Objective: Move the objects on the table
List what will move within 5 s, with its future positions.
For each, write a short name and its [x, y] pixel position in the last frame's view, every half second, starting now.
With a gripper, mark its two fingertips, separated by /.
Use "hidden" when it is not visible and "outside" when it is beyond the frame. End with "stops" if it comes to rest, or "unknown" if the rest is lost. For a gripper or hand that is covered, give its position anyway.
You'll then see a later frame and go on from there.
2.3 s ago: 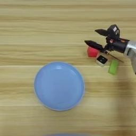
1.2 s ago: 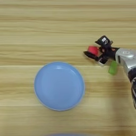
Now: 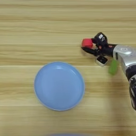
red cube: [87, 44] [76, 49] [67, 57] [61, 66] [60, 71] [59, 73] stops
black robot gripper: [89, 40]/[81, 47] [77, 44]/[70, 54] [67, 51]/[62, 63] [60, 59]/[57, 72] [59, 65]/[55, 78] [58, 62]/[53, 78] [59, 56]/[53, 73] [70, 43]/[62, 59] [86, 36]/[77, 50] [98, 42]/[90, 55] [102, 51]/[94, 63]

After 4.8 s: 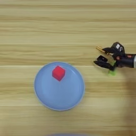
small black and silver camera: [102, 61] [102, 61] [101, 61] [94, 59] [85, 56] [75, 69] [74, 78] [73, 80] stops
black robot gripper: [102, 49]/[93, 62] [102, 55]/[94, 65] [101, 57]/[95, 64] [93, 54]/[88, 62] [83, 51]/[78, 60] [72, 63]/[70, 74] [71, 72]/[68, 84] [69, 74]/[68, 86] [69, 67]/[68, 83] [73, 57]/[71, 76] [88, 47]/[83, 64]

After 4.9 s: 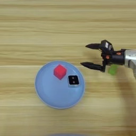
green rectangular block: [113, 67] [113, 67] [113, 67] [113, 67] [113, 67] [113, 67] [113, 68] [113, 67] [102, 63] [90, 60] [80, 69]
black robot gripper: [85, 47]/[80, 63] [98, 49]/[92, 65] [110, 53]/[102, 67] [114, 58]/[106, 71] [114, 59]/[106, 72] [114, 59]/[106, 73] [113, 60]/[106, 73] [113, 60]/[106, 72] [101, 54]/[96, 69] [86, 51]/[85, 68] [76, 59]/[76, 79]

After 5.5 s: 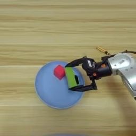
green rectangular block: [71, 78] [67, 86] [63, 91] [61, 91] stops
black robot gripper: [65, 67]/[68, 89] [60, 76]/[65, 98] [56, 81]/[61, 103] [54, 79]/[58, 101] [53, 70]/[56, 93] [58, 52]/[57, 73] [78, 34]/[72, 51] [94, 36]/[85, 50] [107, 39]/[96, 49] [108, 45]/[97, 53] [108, 50]/[99, 57]

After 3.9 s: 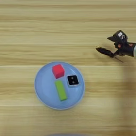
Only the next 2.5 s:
orange-handled screwdriver: [109, 54] [109, 54] [109, 54] [108, 55] [106, 56] [104, 56]
black robot gripper: [107, 38]/[96, 48] [108, 43]/[97, 52] [108, 49]/[98, 56] [107, 52]/[100, 57] [105, 54]/[101, 57] [103, 55]/[102, 56]

